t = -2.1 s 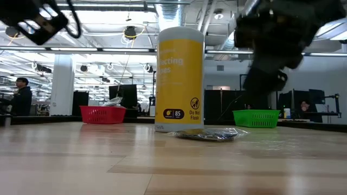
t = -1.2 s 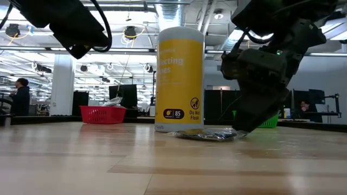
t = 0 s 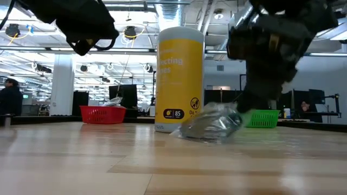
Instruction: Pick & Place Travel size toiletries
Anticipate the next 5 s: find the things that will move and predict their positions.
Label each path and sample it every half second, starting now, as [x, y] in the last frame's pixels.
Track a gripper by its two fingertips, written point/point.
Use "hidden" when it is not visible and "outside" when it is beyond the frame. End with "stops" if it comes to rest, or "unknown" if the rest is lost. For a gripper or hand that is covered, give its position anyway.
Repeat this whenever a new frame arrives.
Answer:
plastic-wrapped dark toiletry packet: [211, 123] [211, 73] [191, 19] hidden hidden hidden hidden hidden hidden hidden hidden
robot's left gripper: [114, 35]/[109, 25] [131, 1]/outside outside outside outside outside outside outside outside outside outside
robot's right gripper: [242, 116]/[242, 116] [222, 54]/[222, 54] outside outside outside outside outside outside outside outside [238, 1]/[234, 9]

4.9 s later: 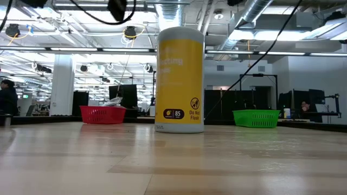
plastic-wrapped dark toiletry packet: hidden hidden [111, 36] [109, 52] [101, 73] [95, 85] [94, 92] [92, 99] [94, 100] [96, 101] [99, 101]
robot's left gripper: outside [127, 4]/[127, 3] [115, 30]/[116, 30] [115, 47]/[116, 47] [104, 74]/[105, 74] [96, 87]/[97, 87] [92, 96]/[93, 96] [94, 99]/[96, 100] [98, 99]/[102, 99] [99, 98]/[106, 98] [103, 94]/[114, 93]
robot's right gripper: outside/[228, 5] [264, 26]/[262, 29] [283, 34]/[283, 36] [282, 34]/[283, 35] [281, 34]/[282, 35] stops

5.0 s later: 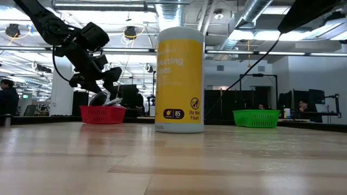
plastic-wrapped dark toiletry packet: [99, 101] [107, 102] stops
yellow disinfecting wipes canister: [180, 80] [180, 80] [180, 80] [180, 80] [180, 80] [180, 80] [179, 80] [176, 81] [172, 82] [169, 82] [169, 82]
robot's left gripper: [103, 94]/[114, 93] [113, 89]/[122, 87] [125, 85]/[132, 84] [129, 67]/[132, 62] [129, 57]/[128, 49] [130, 54]/[129, 45] [130, 54]/[129, 46] [130, 54]/[129, 46] [127, 58]/[126, 50] [128, 54]/[127, 47] [112, 59]/[109, 51]
robot's right gripper: [279, 32]/[280, 34] [275, 29]/[277, 30] [271, 43]/[276, 42] [260, 27]/[266, 28] [273, 51]/[279, 54] [276, 50]/[282, 54] [266, 76]/[274, 78] [196, 52]/[200, 58] [204, 34]/[205, 41] [241, 42]/[240, 48] [250, 57]/[249, 62]

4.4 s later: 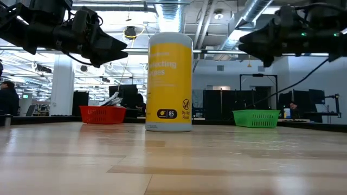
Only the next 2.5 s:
robot's left gripper: [128, 54]/[127, 47] [117, 57]/[114, 51] [103, 59]/[99, 50] [91, 46]/[85, 37] [92, 51]/[87, 44] [94, 58]/[89, 52]
robot's right gripper: [237, 40]/[236, 46] [249, 59]/[248, 64] [255, 57]/[255, 61] [265, 53]/[264, 57] [266, 56]/[265, 60] [266, 56]/[265, 60]

